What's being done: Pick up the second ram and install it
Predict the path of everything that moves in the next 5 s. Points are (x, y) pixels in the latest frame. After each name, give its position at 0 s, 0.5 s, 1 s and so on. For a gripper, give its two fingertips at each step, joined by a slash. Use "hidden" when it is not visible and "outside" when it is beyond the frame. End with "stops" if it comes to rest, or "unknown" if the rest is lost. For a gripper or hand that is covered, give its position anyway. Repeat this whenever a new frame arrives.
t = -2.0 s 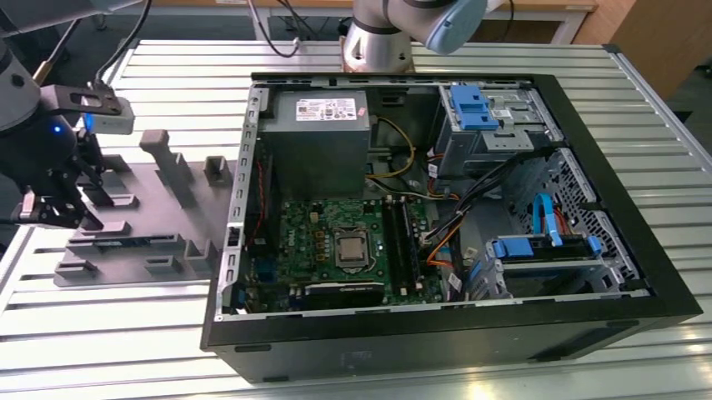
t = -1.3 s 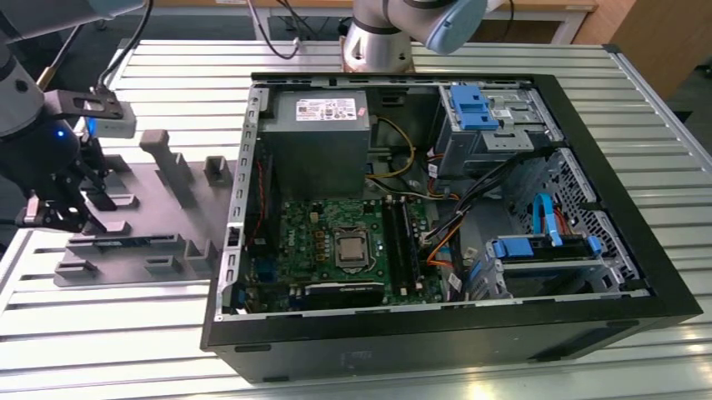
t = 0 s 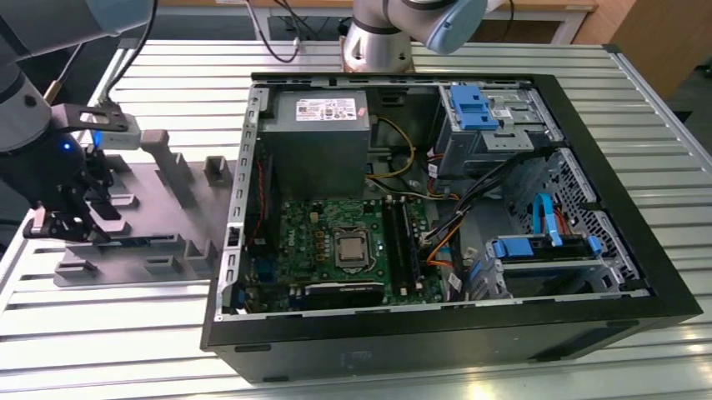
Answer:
gripper: (117, 224)/(108, 245) (118, 227)/(110, 248) (120, 230)/(111, 251) (122, 232)/(113, 254) (124, 234)/(116, 256) (126, 236)/(118, 257) (127, 237)/(119, 258) (126, 242)/(121, 254) stops

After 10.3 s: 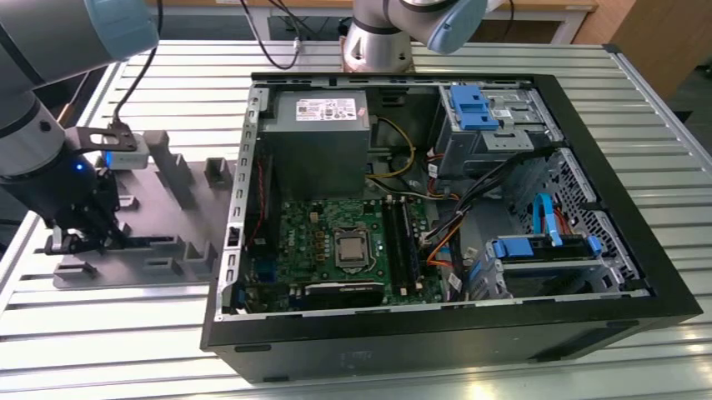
RAM stick: (121, 242) (120, 242) (118, 240) (116, 238) (113, 236) stops
gripper: (124, 247)/(123, 250) (123, 246)/(122, 249) (121, 245)/(120, 247) (119, 242)/(118, 245) (116, 240)/(115, 242) stops

